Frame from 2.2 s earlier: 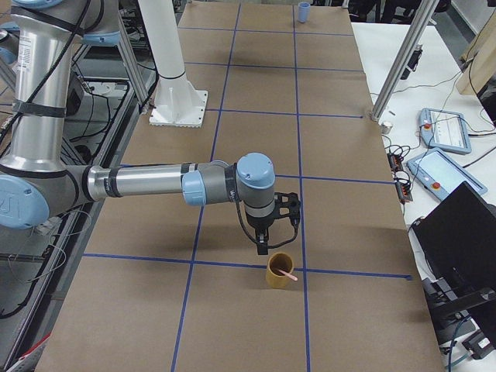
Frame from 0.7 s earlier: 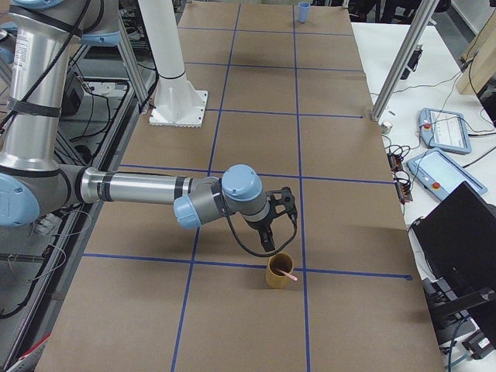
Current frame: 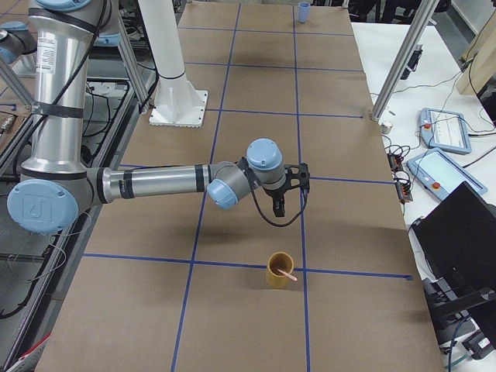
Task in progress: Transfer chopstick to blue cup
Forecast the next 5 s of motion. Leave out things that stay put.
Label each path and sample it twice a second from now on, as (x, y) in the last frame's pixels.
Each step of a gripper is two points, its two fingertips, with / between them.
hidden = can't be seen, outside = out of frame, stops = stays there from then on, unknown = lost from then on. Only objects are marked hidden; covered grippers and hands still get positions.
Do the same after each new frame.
blue cup: (304, 12) (304, 12) (304, 12) (304, 12) (305, 9) (307, 5) (304, 19) (298, 38) (293, 58) (285, 73) (277, 88)
left gripper: (280, 216)/(280, 206) (285, 197)/(285, 188) (289, 185)/(289, 176) stops
right gripper: outside outside (300, 5)/(300, 2) (299, 11)/(301, 6) (302, 9)/(303, 5) (305, 4)/(306, 1) (303, 17)/(304, 14) (299, 36)/(299, 33) (295, 56)/(295, 52) (285, 71)/(285, 67) (275, 87)/(275, 82)

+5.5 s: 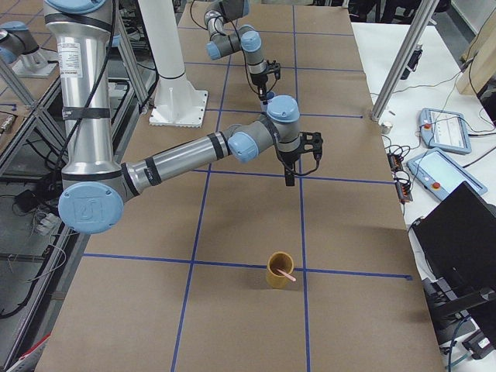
pink chopstick: (285, 274) (285, 274) (285, 274) (285, 274) (285, 274) (285, 274) (285, 274) (285, 274) (287, 269) (290, 263) (292, 258)
left gripper: (290, 185)/(290, 177) (292, 185)/(291, 176) (294, 185)/(293, 176) (295, 202)/(294, 192) (292, 230)/(291, 220) (286, 257)/(290, 248) (281, 279)/(290, 271) (286, 284)/(292, 275) (291, 276)/(297, 269) (297, 267)/(301, 261) (303, 257)/(305, 254)
right gripper: (264, 103)/(265, 98) (273, 82)/(273, 76) (281, 61)/(280, 54) outside outside outside outside outside outside outside outside

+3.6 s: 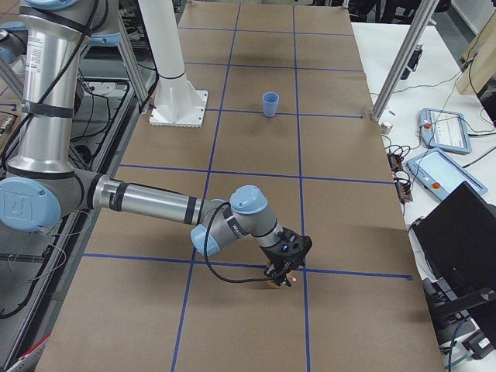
pink chopstick: (285, 274) (288, 268) (290, 262) (293, 257) (298, 213) (303, 169) (308, 124) (297, 93) (288, 83) (279, 90) (273, 96)
left gripper: (287, 284)/(293, 276) (292, 275)/(297, 268) (298, 265)/(302, 260) (304, 255)/(306, 252) (309, 212)/(311, 209) (314, 168)/(316, 165) (320, 123)/(321, 120) (306, 91)/(309, 89) (295, 80)/(298, 78) (285, 85)/(288, 84) (280, 88)/(284, 85)

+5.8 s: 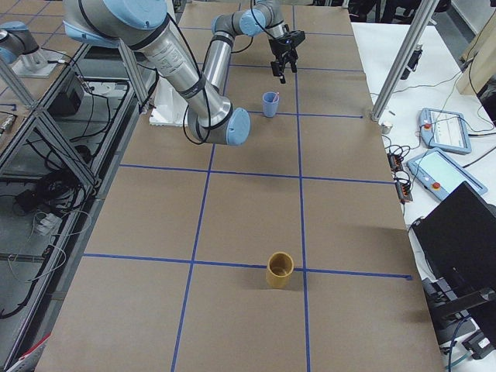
left gripper: (283, 83)/(295, 72) (309, 142)/(314, 130) (313, 211)/(317, 203) (299, 231)/(302, 221) (285, 250)/(287, 240) (280, 258)/(281, 247) stops

